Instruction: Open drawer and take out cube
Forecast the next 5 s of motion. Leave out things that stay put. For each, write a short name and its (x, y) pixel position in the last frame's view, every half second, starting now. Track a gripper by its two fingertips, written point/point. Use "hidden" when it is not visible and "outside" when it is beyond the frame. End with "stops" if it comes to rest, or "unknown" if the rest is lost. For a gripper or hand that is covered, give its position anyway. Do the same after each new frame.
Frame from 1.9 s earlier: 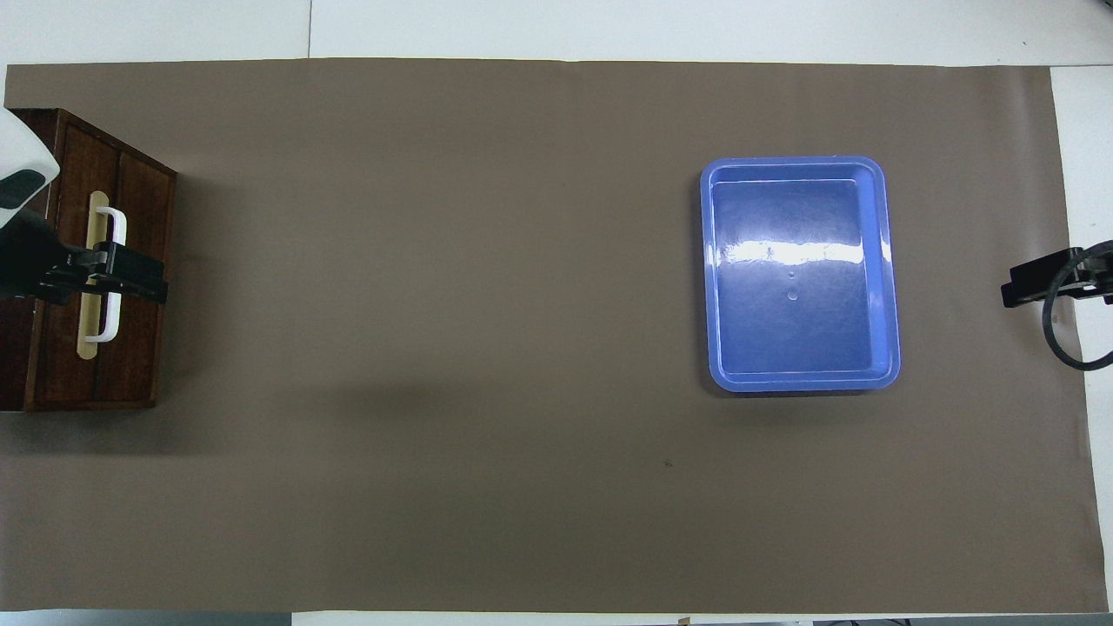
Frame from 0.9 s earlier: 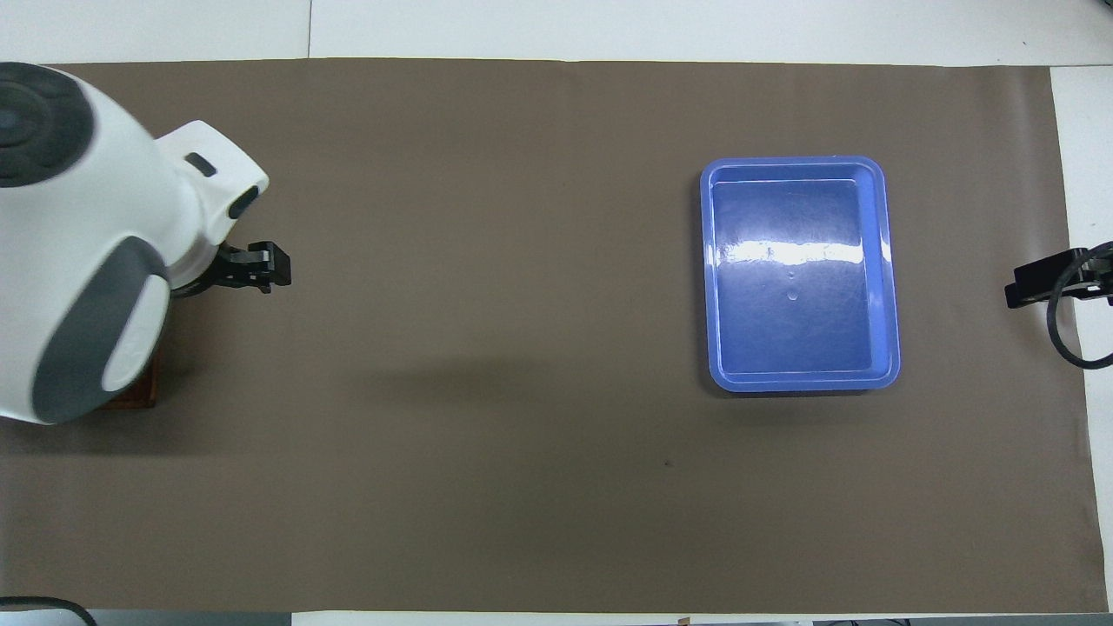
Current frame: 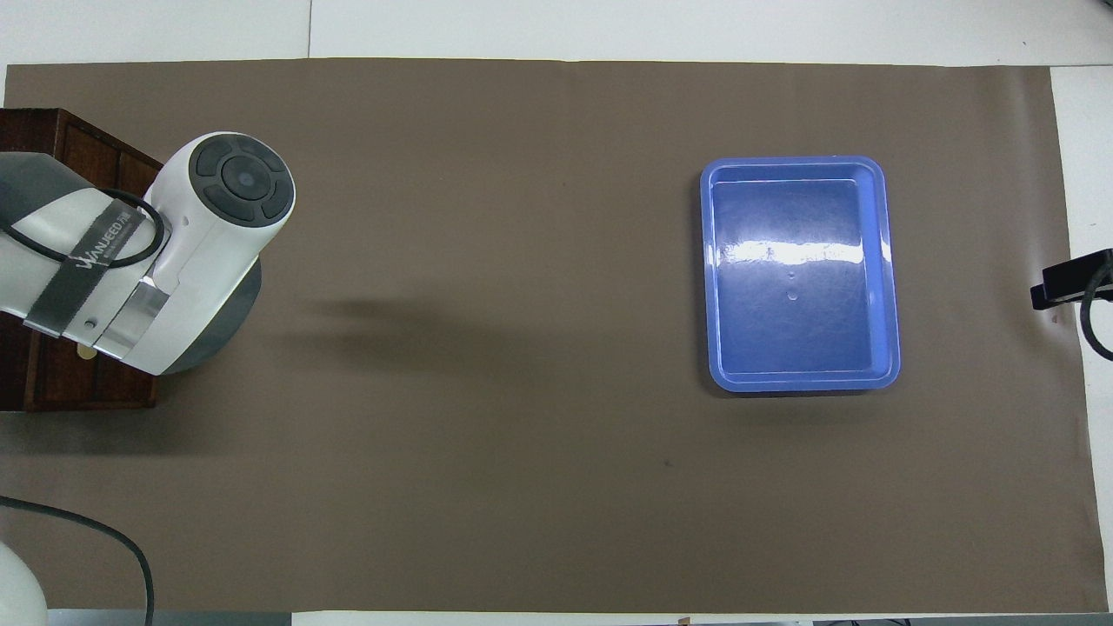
wooden drawer with white handle: (70, 266) (70, 266) (70, 266) (70, 266) (70, 266) (73, 266) (93, 266) (122, 265) (140, 264) stops
robot's left gripper: (198, 249)/(110, 263) (192, 252)/(110, 267) (200, 247)/(123, 257) (200, 246)/(123, 254) (170, 232)/(85, 233) (182, 243)/(102, 243) (215, 240)/(137, 240) (297, 237)/(225, 243) (322, 234)/(251, 243) (334, 234)/(263, 244) (327, 223)/(253, 235)
robot's right gripper: outside/(1042, 297) outside/(1052, 287) (1049, 323)/(971, 260) (899, 309)/(861, 230) (789, 277)/(772, 197) (720, 297)/(714, 222) (688, 322)/(678, 248) (668, 330)/(655, 254) (684, 320)/(674, 244) stops

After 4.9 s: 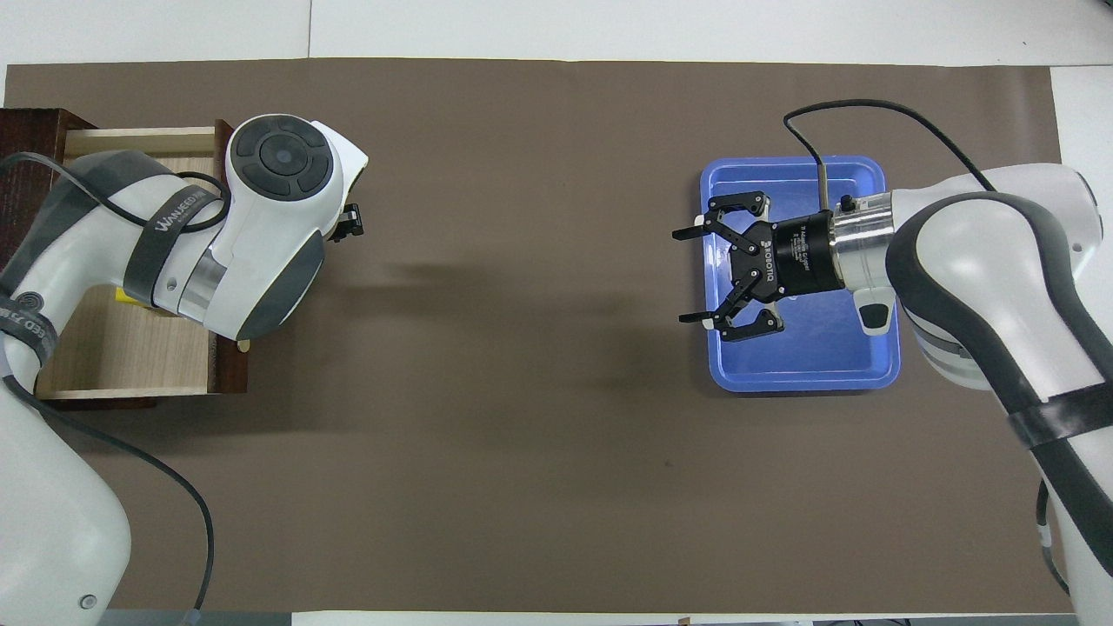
yellow cube: (150, 283) (150, 283) (150, 283) (150, 283) (150, 283) (150, 283) (150, 283) (149, 279) (158, 258) (268, 235) (417, 258)
robot's left gripper: (330, 231)/(258, 242) (293, 200)/(214, 224) (110, 175)/(46, 240) (117, 212)/(101, 287) (108, 241)/(108, 313) (111, 246)/(114, 317) (118, 249)/(121, 315) (121, 259)/(124, 300) (109, 231)/(113, 275) (233, 215)/(247, 258) (404, 242)/(419, 286)
robot's right gripper: (681, 315)/(674, 239) (678, 316)/(671, 240) (679, 317)/(671, 241) (678, 317)/(671, 241) (678, 317)/(671, 241) (679, 317)/(671, 241) (679, 317)/(671, 241) (679, 317)/(671, 241) (679, 316)/(671, 240) (678, 316)/(670, 240) (665, 322)/(653, 247)

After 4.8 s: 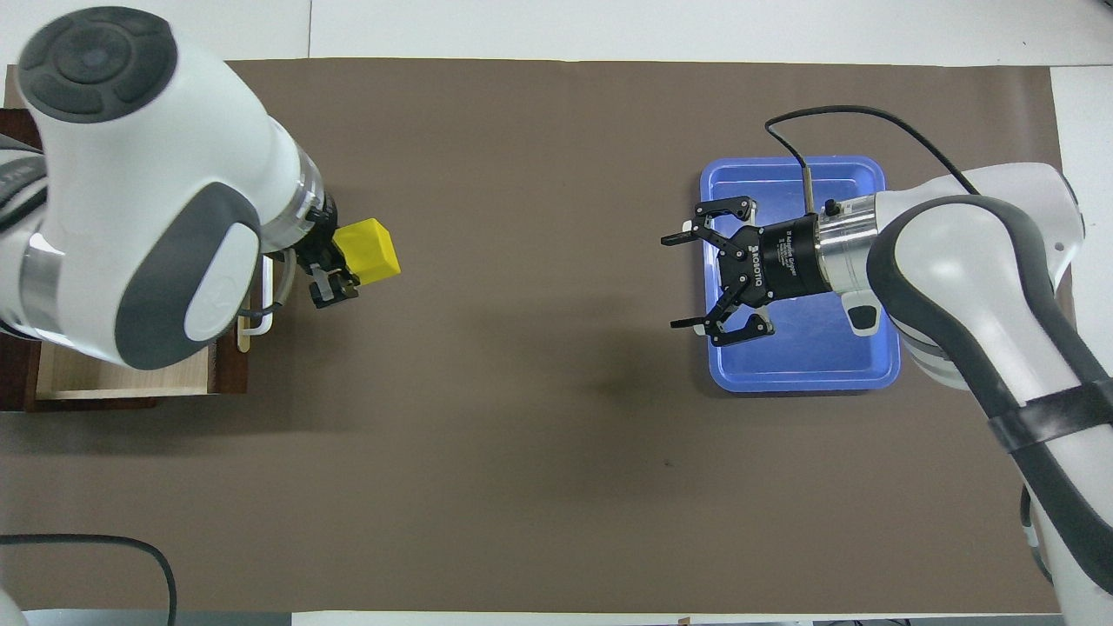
yellow cube: (365, 252) (487, 266) (511, 273) stops
robot's left gripper: (335, 235)/(350, 278) (459, 245)/(472, 289) (483, 254)/(497, 297) (480, 255)/(494, 298) stops
robot's right gripper: (672, 321)/(662, 245) (665, 300)/(649, 224) (651, 263)/(633, 189) (606, 290)/(580, 220) (565, 324)/(536, 254) (561, 325)/(533, 255) (560, 316)/(534, 245) (549, 296)/(532, 222) (530, 303)/(513, 230) (519, 294)/(509, 250) (519, 294)/(509, 251)

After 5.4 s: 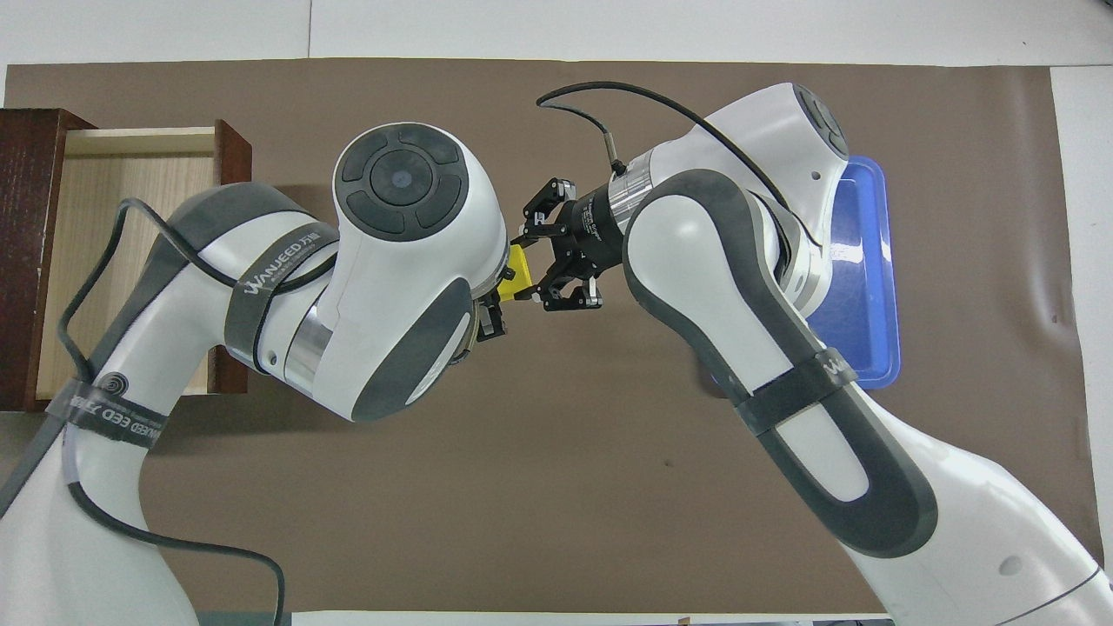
wooden drawer with white handle: (146, 263) (146, 263) (146, 263) (146, 263) (146, 263) (143, 265) (141, 268) (138, 270) (131, 270) (120, 268) (96, 266)
yellow cube: (504, 273) (513, 264) (612, 257) (729, 278) (770, 300) (765, 309) (760, 317) (755, 325) stops
robot's left gripper: (471, 251)/(489, 306) (431, 232)/(427, 308) (343, 216)/(298, 276) (343, 216)/(298, 276) (342, 217)/(294, 275) (250, 211)/(228, 280) (250, 211)/(228, 280) (248, 211)/(227, 280) (192, 205)/(187, 276) (180, 202)/(181, 274) (135, 201)/(138, 273)
robot's right gripper: (520, 292)/(510, 250) (527, 284)/(519, 242) (694, 244)/(689, 204) (801, 284)/(798, 247) (776, 319)/(769, 281) (771, 333)/(766, 297) (768, 342)/(765, 307) (760, 346)/(755, 309) (769, 354)/(763, 294) (803, 341)/(793, 273) (884, 344)/(853, 271)

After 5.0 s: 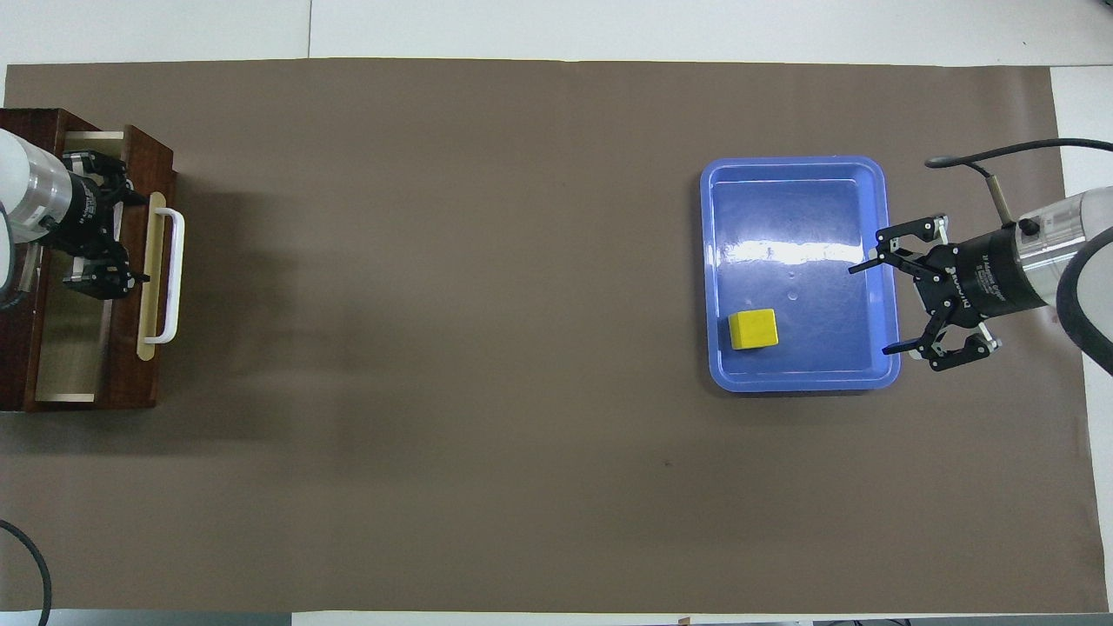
wooden drawer with white handle: (96, 266) (74, 266) stops
robot's left gripper: (135, 201)/(138, 273) (76, 207)/(79, 279) (68, 211)/(63, 284) (101, 226)/(47, 298) (137, 267)/(48, 298) (149, 283)/(58, 297) (137, 293)/(44, 298) stops
robot's right gripper: (884, 344)/(853, 271) (949, 360)/(885, 300) (1008, 346)/(921, 324) (1029, 325)/(939, 322) (1033, 297)/(945, 292) (1036, 301)/(949, 295) (1047, 301)/(958, 298) (1059, 299)/(968, 288) (1072, 296)/(978, 286) stops

